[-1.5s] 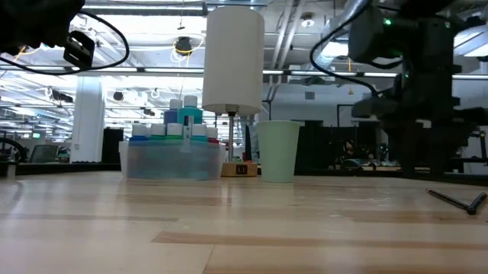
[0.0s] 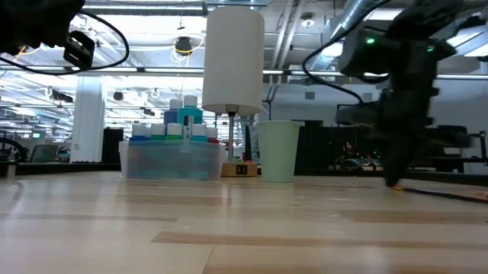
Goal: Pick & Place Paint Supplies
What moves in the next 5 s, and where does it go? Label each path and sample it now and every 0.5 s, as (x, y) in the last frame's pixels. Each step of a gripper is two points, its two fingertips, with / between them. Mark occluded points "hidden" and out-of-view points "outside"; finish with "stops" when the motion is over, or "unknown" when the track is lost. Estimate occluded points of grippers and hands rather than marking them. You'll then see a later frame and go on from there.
thin black paintbrush: (441, 195) (398, 165) (360, 114) (331, 88) (310, 112) (288, 136) (280, 145) stops
right gripper: (389, 186)/(393, 186) (356, 142)/(360, 142) (341, 76)/(344, 77) (325, 34)/(329, 37) (307, 32)/(314, 37) (289, 29)/(299, 37) (357, 72)/(374, 74) (466, 144)/(484, 140) (481, 184)/(486, 186) (477, 194)/(485, 196) (470, 193)/(478, 193)

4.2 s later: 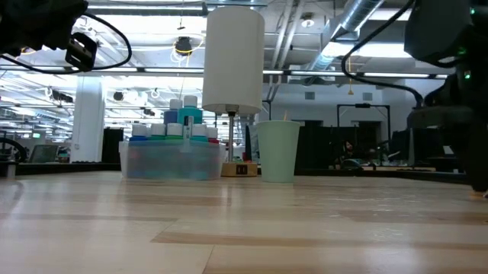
paintbrush with wide orange bristles: (486, 196) (486, 196) (478, 196) (469, 195) (426, 157) (361, 94) (308, 76) (298, 87) (302, 100) (284, 128) (275, 141)
right gripper: (479, 193)/(486, 195) (475, 196)/(483, 196) (467, 191)/(474, 191) (459, 186)/(464, 186) (420, 143)/(425, 143) (362, 75)/(366, 75) (317, 48)/(321, 49) (307, 57)/(311, 58) (308, 66)/(312, 67) (315, 77)/(329, 80) (395, 134)/(429, 130)

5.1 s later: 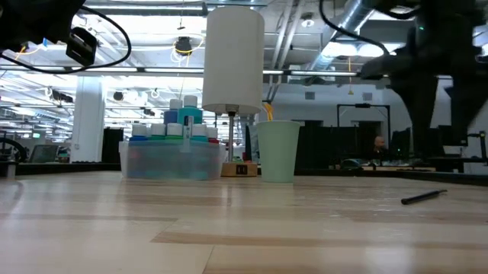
short black fine-tipped paintbrush: (424, 196) (424, 196) (424, 196) (424, 196) (391, 191) (366, 162) (345, 127) (300, 73) (287, 107) (283, 123) (282, 134)
right gripper: (421, 151)/(459, 145) (420, 168)/(458, 173) (424, 179)/(456, 184) (429, 188)/(453, 192) (403, 185)/(410, 186) (369, 148)/(373, 148) (336, 104)/(340, 104) (302, 45)/(305, 46) (286, 78)/(290, 78) (338, 98)/(340, 98) (406, 115)/(407, 115)

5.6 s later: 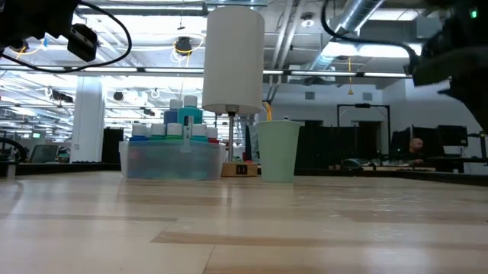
paintbrush with narrow orange bristles: hidden hidden hidden (432, 148) (333, 83) (300, 78) (282, 72) (276, 96) (275, 126) (271, 139) (267, 140)
right gripper: (486, 135)/(486, 135) (486, 178)/(486, 180) (486, 199)/(486, 200) (374, 119)/(378, 119) (316, 51)/(320, 51) (296, 44)/(300, 45) (274, 37)/(277, 38) (273, 52)/(277, 54) (273, 53)/(284, 58) (325, 35)/(344, 49) (395, 11)/(419, 34)

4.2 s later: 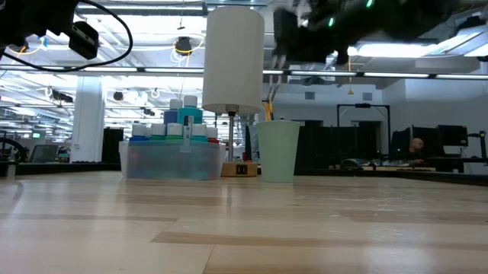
right gripper: (273, 53)/(287, 60) (360, 23)/(381, 42) outside outside outside outside outside outside outside outside (369, 50)/(374, 50)

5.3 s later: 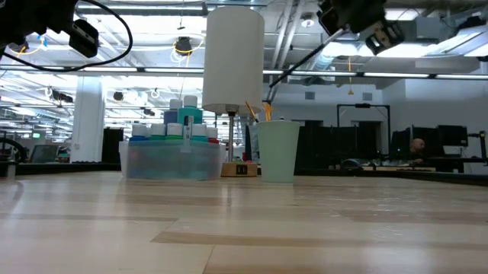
black paintbrush with silver ferrule: (307, 58) (305, 88) (300, 100) (297, 108) (293, 116) (280, 146) stops
right gripper: (345, 27)/(350, 30) (328, 60)/(333, 61) (320, 73)/(327, 74) (314, 77)/(326, 79) (308, 81)/(325, 83) outside outside outside (381, 16)/(388, 18) (383, 47)/(388, 49) (380, 61)/(384, 63)

